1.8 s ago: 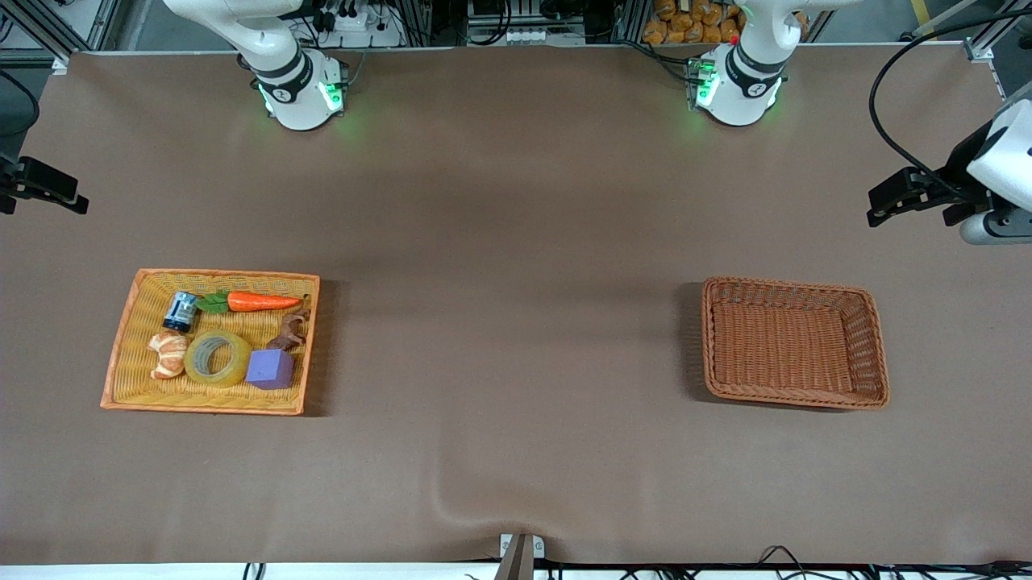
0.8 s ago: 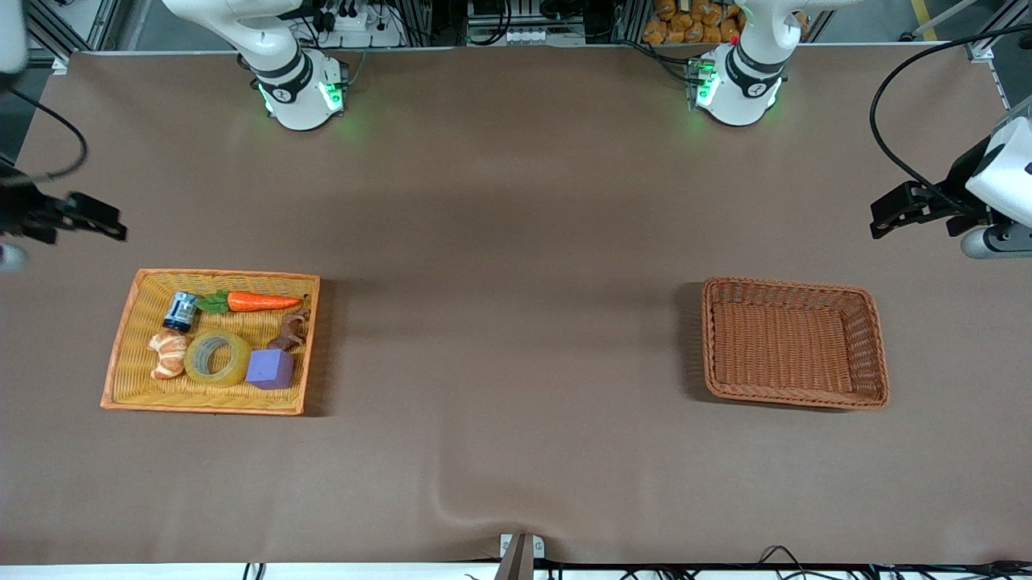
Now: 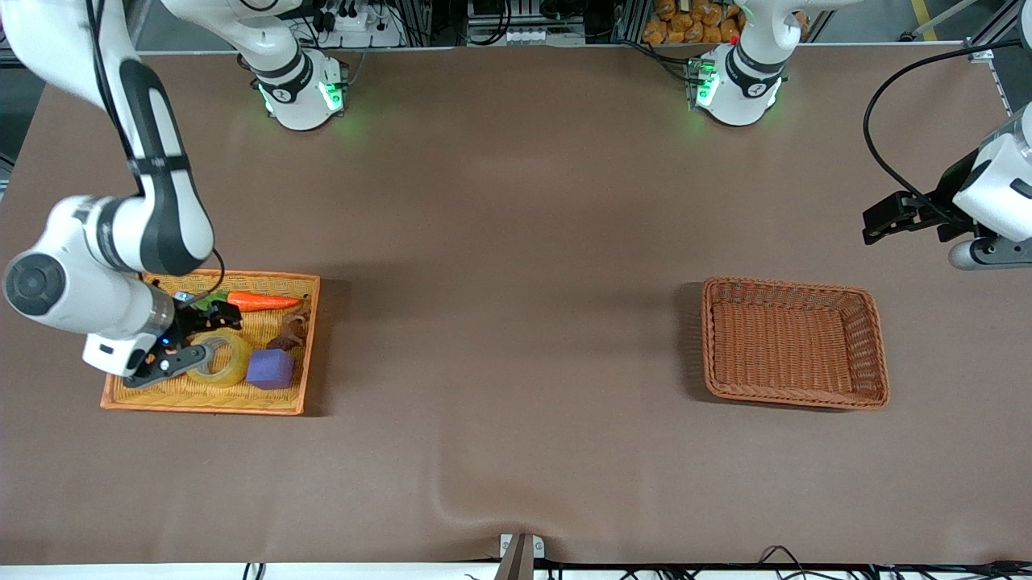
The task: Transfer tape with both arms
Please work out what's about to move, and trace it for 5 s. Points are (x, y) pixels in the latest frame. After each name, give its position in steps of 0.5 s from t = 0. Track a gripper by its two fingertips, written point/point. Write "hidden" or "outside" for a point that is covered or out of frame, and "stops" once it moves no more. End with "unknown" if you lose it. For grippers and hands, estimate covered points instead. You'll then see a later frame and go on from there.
yellow tape roll: (218, 358) (218, 358) (218, 358) (207, 355) (315, 333) (422, 318) (486, 311) (510, 308) stops
robot's left gripper: (868, 239)/(937, 236) (863, 240)/(931, 237) (862, 241)/(930, 238) (862, 242)/(930, 238) (863, 242)/(931, 240) (852, 246)/(919, 246) (815, 267)/(878, 270) (725, 292)/(779, 286) (578, 302)/(626, 288) (517, 290)/(559, 275) (511, 295)/(549, 279)
robot's right gripper: (184, 342)/(231, 323) (205, 358)/(246, 339) (228, 351)/(241, 345) (209, 343)/(219, 337) (303, 326)/(315, 321) (492, 293)/(503, 293) (513, 307)/(535, 307) (382, 328)/(434, 325) (230, 281)/(292, 279) (80, 233)/(145, 233) (38, 199)/(104, 196)

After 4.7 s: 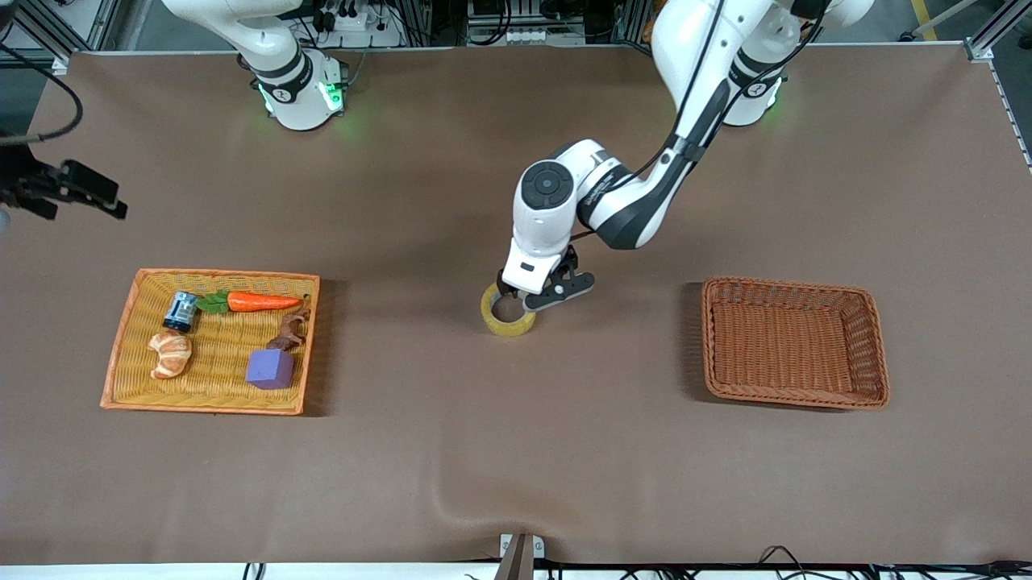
yellow tape roll: (510, 308) (510, 308) (505, 317) (596, 328) (713, 334) (756, 340) (766, 344) stops
robot's left gripper: (515, 293)/(556, 277) (516, 296)/(545, 283) (520, 303)/(529, 299) (610, 321)/(620, 315) (739, 329)/(750, 325) (776, 338)/(786, 334) (790, 339)/(800, 336) (790, 344)/(802, 340) (809, 356)/(847, 346) (886, 303)/(950, 292) (901, 239)/(971, 234)
robot's right gripper: (54, 213)/(120, 213) (32, 200)/(99, 197) (33, 200)/(99, 198) (42, 203)/(107, 202) (43, 205)/(109, 203) (43, 206)/(108, 204) (41, 207)/(106, 206) (45, 210)/(110, 209) (46, 210)/(111, 209) (45, 211)/(110, 210) (36, 212)/(103, 212)

